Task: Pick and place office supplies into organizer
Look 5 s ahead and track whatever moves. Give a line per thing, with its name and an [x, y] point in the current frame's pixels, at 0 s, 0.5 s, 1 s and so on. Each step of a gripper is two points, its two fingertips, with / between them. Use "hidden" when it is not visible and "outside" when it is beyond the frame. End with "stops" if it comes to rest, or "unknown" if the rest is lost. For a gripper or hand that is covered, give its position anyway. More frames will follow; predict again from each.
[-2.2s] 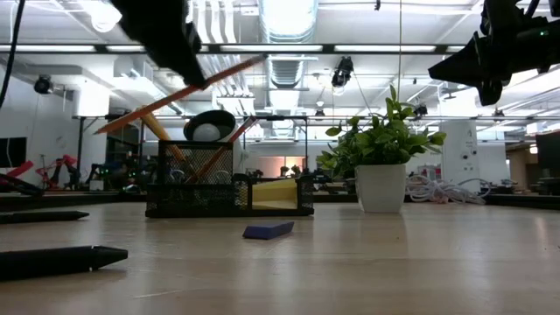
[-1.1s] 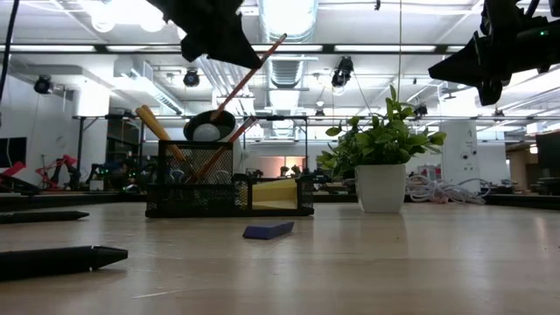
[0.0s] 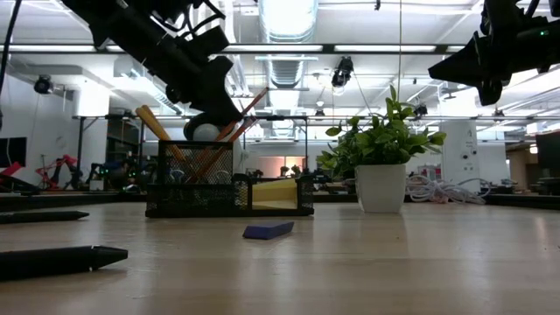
orange pencil: [232, 124] [230, 129] [230, 129] [230, 129] [221, 147] [219, 151] stops
robot's left gripper: [240, 116]/[241, 116] [238, 121]/[239, 121] [238, 121]/[239, 121] [239, 122]/[239, 122] [237, 122]/[242, 121] [256, 71]/[262, 64] [272, 20]/[274, 2] [230, 47]/[234, 25] [109, 101]/[113, 81] [50, 140]/[49, 129] outside

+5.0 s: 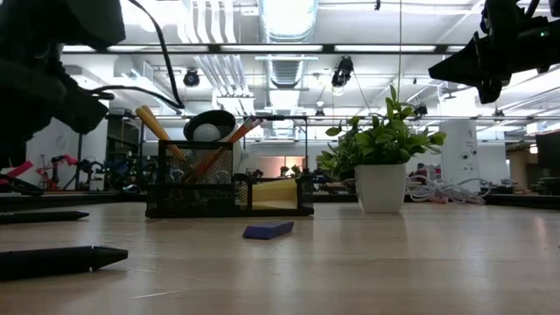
black pen: [37, 217] [37, 217] [37, 217] [37, 217] [37, 217] [37, 217] [40, 205] [63, 180] [102, 159] [141, 137] [183, 113]
robot's left gripper: outside outside outside outside outside outside outside [40, 184]/[39, 183] [84, 161]/[84, 160] [161, 126]/[161, 124] [214, 98]/[214, 96]

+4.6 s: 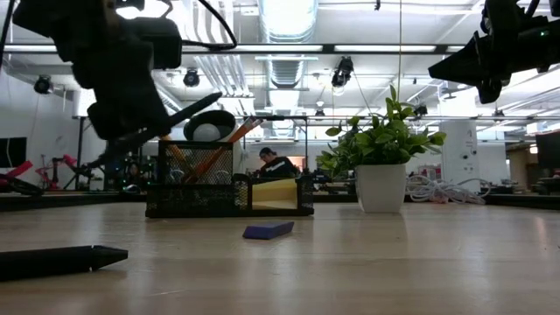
black pen: [149, 133] [192, 107] [221, 72] [241, 56] [256, 50] [255, 56] [240, 70] [225, 83] [223, 102] [216, 117] [212, 125]
robot's left gripper: [172, 122]/[173, 120] [215, 97]/[216, 95] [226, 71]/[226, 69] [251, 44]/[251, 42] [260, 46]/[260, 45] [268, 46]/[268, 45] [248, 61]/[248, 60] [225, 86]/[225, 85] [220, 108]/[220, 108] [217, 120]/[217, 119] [214, 125]/[214, 125]

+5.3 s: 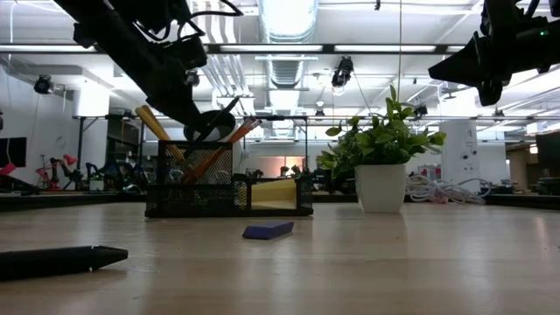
black pen: [211, 128] [206, 136] [201, 154] stops
robot's left gripper: [211, 129]/[211, 129] [207, 136]/[207, 136] [207, 135]/[209, 134] [227, 107]/[230, 102] [251, 42]/[255, 29] [253, 4]/outside [200, 25]/outside outside outside outside outside

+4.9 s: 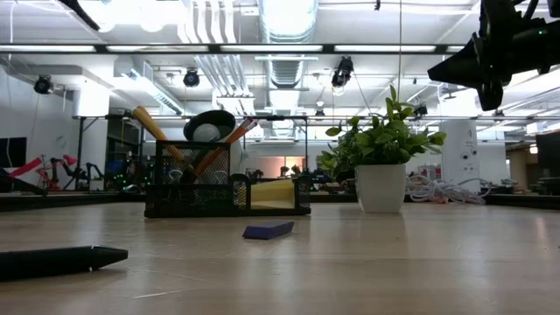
robot's right gripper: [426, 76]/[426, 76] [426, 76]/[426, 76] [426, 76]/[426, 76] [426, 76]/[426, 76] [426, 76]/[426, 77] [422, 89]/[422, 90] [420, 102]/[420, 103] [419, 102]/[420, 102] [418, 92]/[418, 93] stops

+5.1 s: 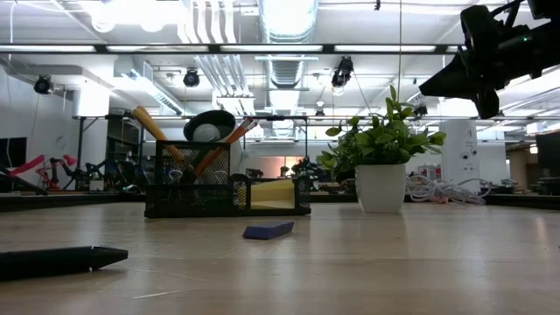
black pen: hidden [26, 127] [125, 96] [194, 78] [210, 86] [214, 101] [219, 115] [216, 123] [213, 128] [204, 139] [199, 146]
robot's left gripper: outside [3, 130]/outside [139, 91]/[138, 90] [206, 73]/[207, 73] [236, 55]/[237, 55] [237, 76]/[238, 75] [228, 106]/[229, 106] [224, 116]/[224, 116] [219, 123]/[220, 123] stops

